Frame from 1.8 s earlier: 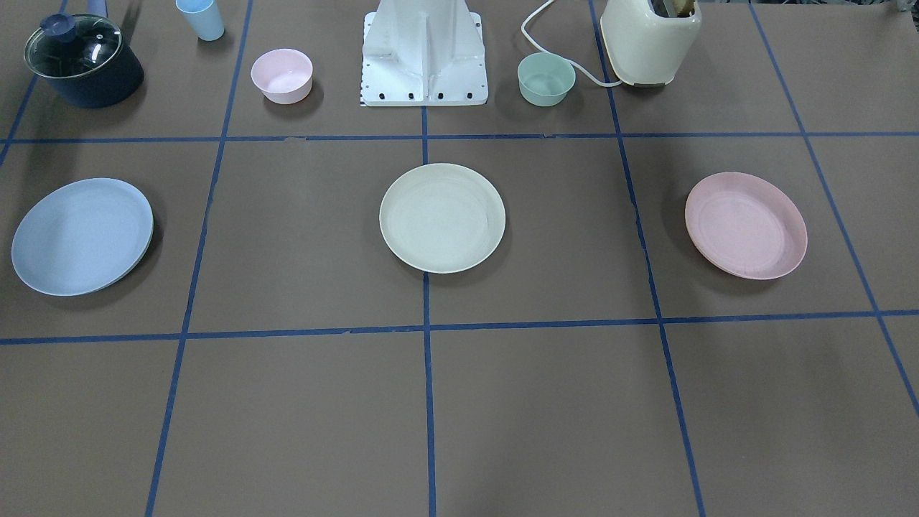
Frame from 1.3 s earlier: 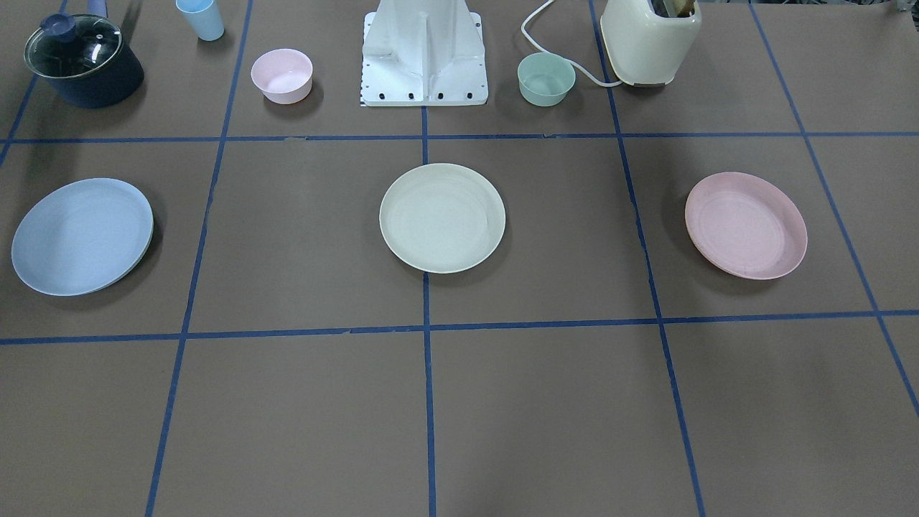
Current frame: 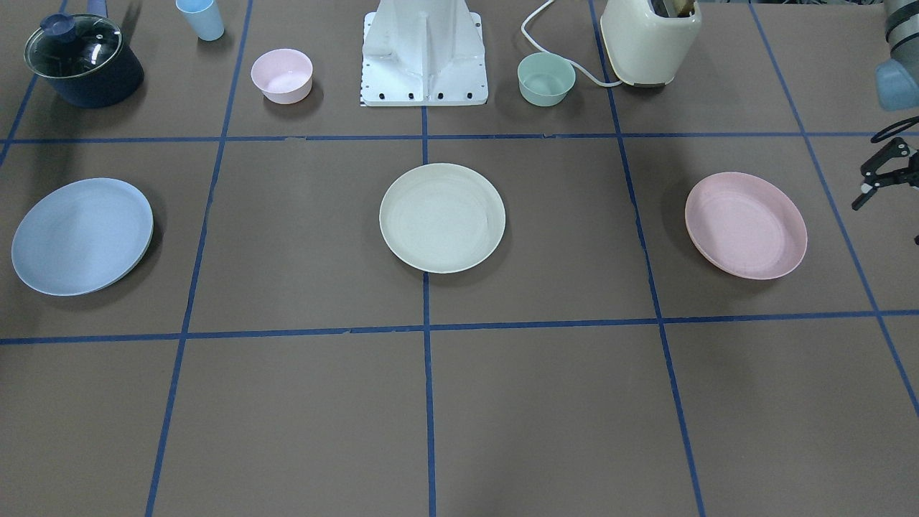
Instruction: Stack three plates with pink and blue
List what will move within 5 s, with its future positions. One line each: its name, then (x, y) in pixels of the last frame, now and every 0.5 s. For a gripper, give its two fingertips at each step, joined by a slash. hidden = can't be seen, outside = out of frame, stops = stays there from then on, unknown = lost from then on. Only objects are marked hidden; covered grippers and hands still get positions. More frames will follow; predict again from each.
pink plate: (745, 225) (745, 225) (745, 225) (739, 224) (725, 220) (647, 208) (550, 192) (483, 192) (443, 205) (438, 209) (439, 212)
robot's left gripper: (918, 243)/(859, 211) (863, 240)/(814, 217) (825, 245)/(782, 230) (808, 245)/(784, 237) (790, 242)/(787, 242) (740, 238)/(737, 237) (642, 223)/(640, 222) (525, 209)/(523, 208) (499, 226)/(497, 225) (520, 232)/(496, 221) (634, 244)/(588, 217)

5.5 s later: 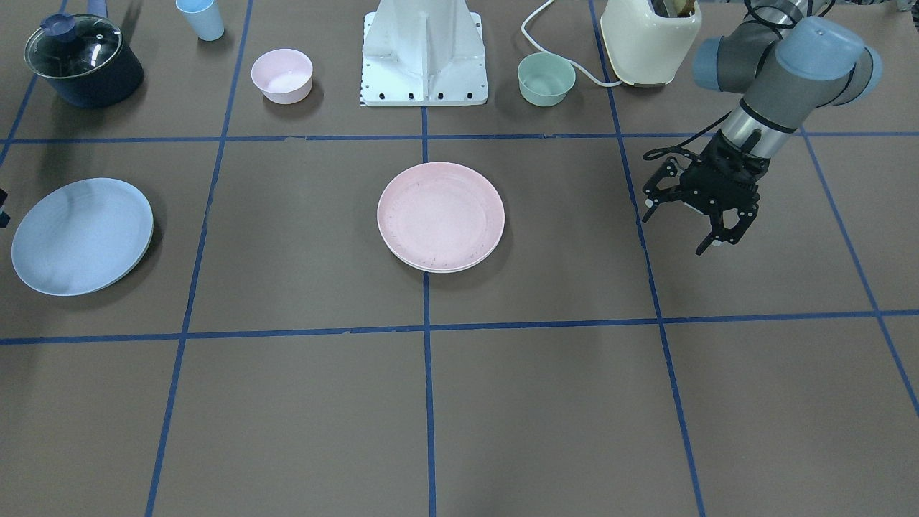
blue plate: (82, 237) (82, 237) (82, 237) (84, 238) (96, 243) (134, 272) (291, 245) (379, 227) (440, 214) stops
robot's left gripper: (698, 251)/(649, 221) (700, 250)/(651, 220) (700, 250)/(651, 220) (700, 250)/(651, 220) (703, 250)/(654, 220) (712, 249)/(662, 219) (716, 249)/(666, 218) (720, 249)/(670, 219) stops
robot's right gripper: (19, 226)/outside (32, 233)/outside (36, 234)/(2, 237) (35, 236)/(14, 238) (39, 249)/(36, 249) (79, 284)/(77, 284) (227, 255)/(225, 256) (346, 227)/(344, 227) (381, 208)/(379, 208) (389, 201)/(384, 202) (385, 191)/(338, 193)

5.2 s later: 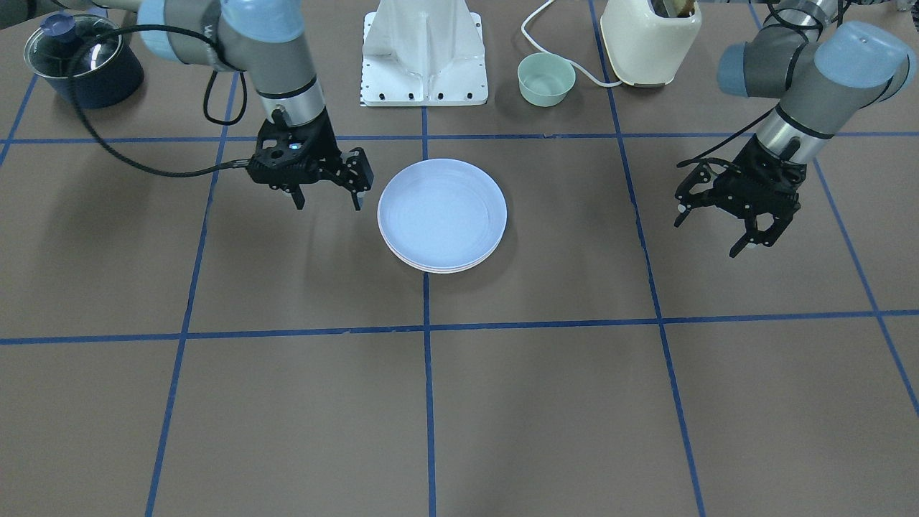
robot's left gripper: (729, 253)/(679, 225) (786, 262)/(733, 241) (844, 249)/(791, 230) outside/(905, 215) outside outside outside outside stops
robot's right gripper: (360, 205)/(308, 205) (187, 280)/(120, 284) outside outside outside outside outside outside outside outside outside

